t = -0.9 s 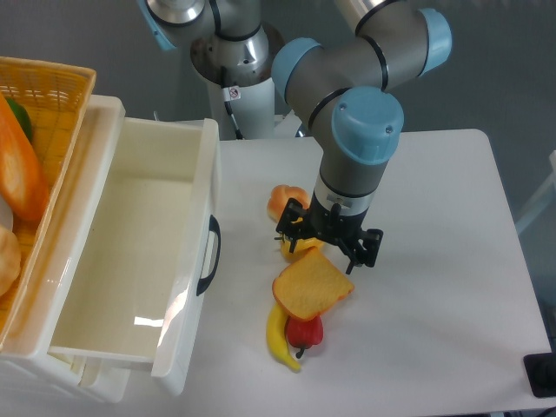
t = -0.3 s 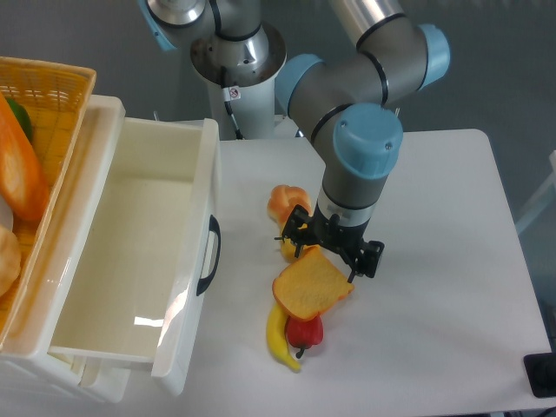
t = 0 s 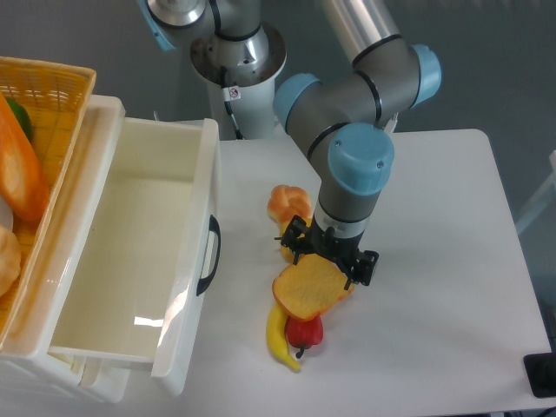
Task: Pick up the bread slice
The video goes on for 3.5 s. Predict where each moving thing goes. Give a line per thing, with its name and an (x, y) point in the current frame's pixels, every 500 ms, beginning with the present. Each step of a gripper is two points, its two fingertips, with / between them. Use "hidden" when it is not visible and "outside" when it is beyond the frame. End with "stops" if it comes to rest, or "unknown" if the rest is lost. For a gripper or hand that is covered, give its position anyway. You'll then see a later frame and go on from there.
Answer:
red bell pepper: (304, 332) (304, 332) (304, 332) (301, 331) (304, 333) (313, 336) (329, 341) (329, 341)
gripper: (346, 284)/(299, 261) (348, 298)/(304, 276) (344, 310)/(301, 287) (333, 317)/(292, 294) (331, 316)/(291, 293) (323, 309)/(302, 298) (314, 304)/(314, 304) (316, 302)/(316, 302)

